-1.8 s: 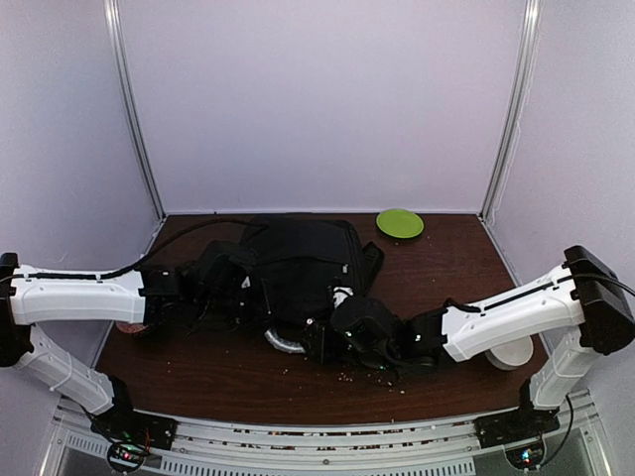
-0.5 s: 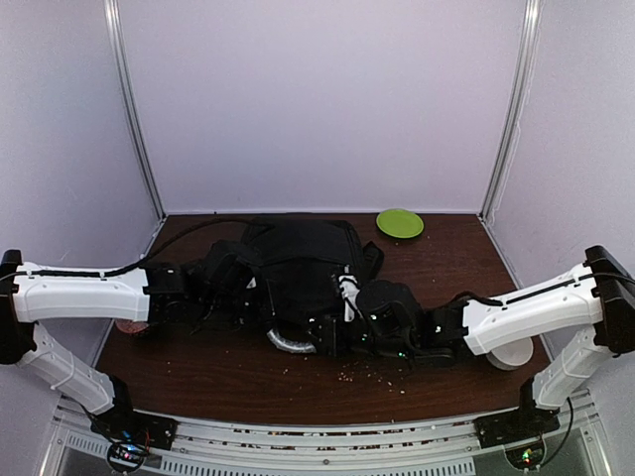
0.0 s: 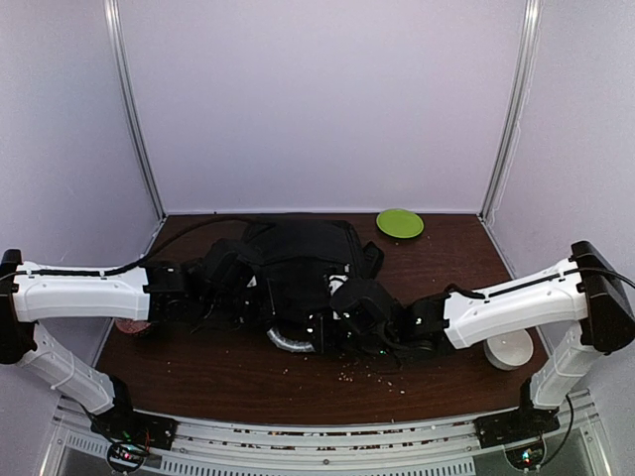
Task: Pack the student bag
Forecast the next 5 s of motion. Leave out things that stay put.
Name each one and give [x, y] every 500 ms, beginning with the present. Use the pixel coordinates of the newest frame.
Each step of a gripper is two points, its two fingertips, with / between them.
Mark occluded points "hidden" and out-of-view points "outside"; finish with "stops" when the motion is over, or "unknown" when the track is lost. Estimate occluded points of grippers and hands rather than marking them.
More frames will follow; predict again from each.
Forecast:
left gripper: [295, 306]/[293, 298] [295, 306]/[293, 298] [301, 304]/[299, 297] [297, 316]/[295, 308] [287, 320]/[286, 312] [275, 322]/[275, 313] [264, 320]/[264, 311] [281, 322]/[280, 311] [294, 322]/[290, 307] [290, 320]/[287, 304] [284, 323]/[283, 310]
right gripper: [301, 331]/[302, 323] [299, 328]/[300, 321] [315, 331]/[316, 324] [345, 338]/[347, 329] [353, 340]/[355, 332] [355, 341]/[357, 335] [359, 339]/[361, 335] [351, 329]/[353, 324] [327, 332]/[330, 323] [335, 331]/[338, 320] [351, 325]/[353, 317]

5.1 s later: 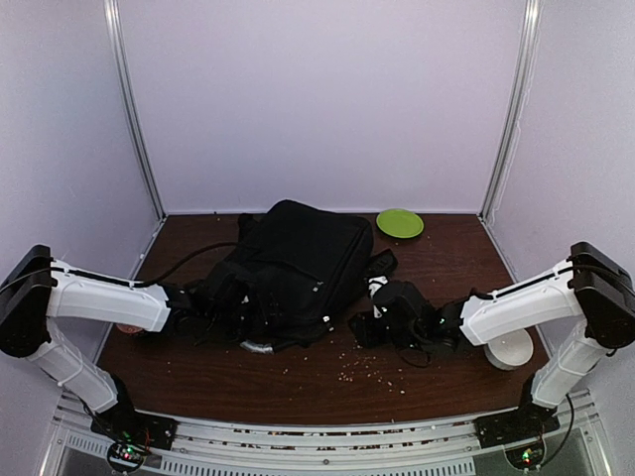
left gripper: [284, 323]/[283, 310] [289, 326]/[289, 312] [287, 326]/[287, 312] [309, 317]/[307, 304] [305, 328]/[308, 318] [311, 335]/[316, 328] [321, 334]/[326, 328] [321, 333]/[326, 327] [320, 330]/[325, 324] stops
right gripper: [348, 324]/[351, 318] [322, 329]/[324, 319] [317, 329]/[319, 320] [318, 328]/[320, 321] [319, 326]/[321, 321] [320, 326]/[322, 322] [324, 327]/[326, 323] [335, 326]/[337, 319] [326, 333]/[328, 324] [314, 337]/[316, 328] [313, 335]/[315, 327]

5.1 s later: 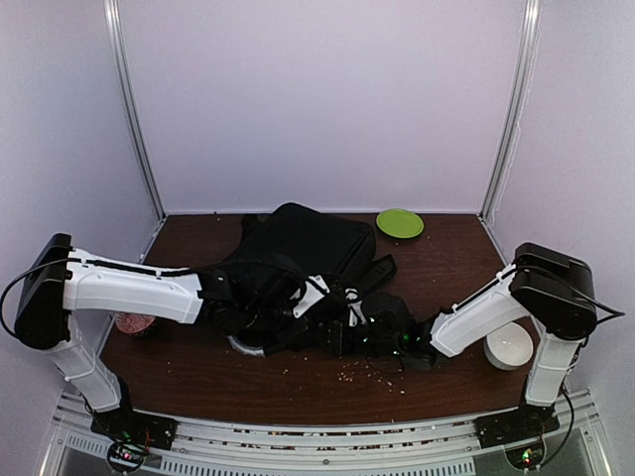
left gripper: [321, 327]/[326, 321] [322, 326]/[327, 320] [326, 324]/[331, 318] [331, 325]/[336, 319] [334, 326]/[338, 320] [334, 328]/[339, 323] [334, 332]/[339, 326] [327, 339]/[332, 333] stops
right gripper: [314, 334]/[316, 326] [316, 331]/[318, 325] [323, 331]/[325, 325] [332, 331]/[334, 326] [343, 332]/[345, 327] [354, 325]/[356, 321] [366, 317]/[368, 313] [351, 326]/[353, 319] [339, 333]/[341, 325] [330, 338]/[332, 330] [339, 331]/[341, 324]

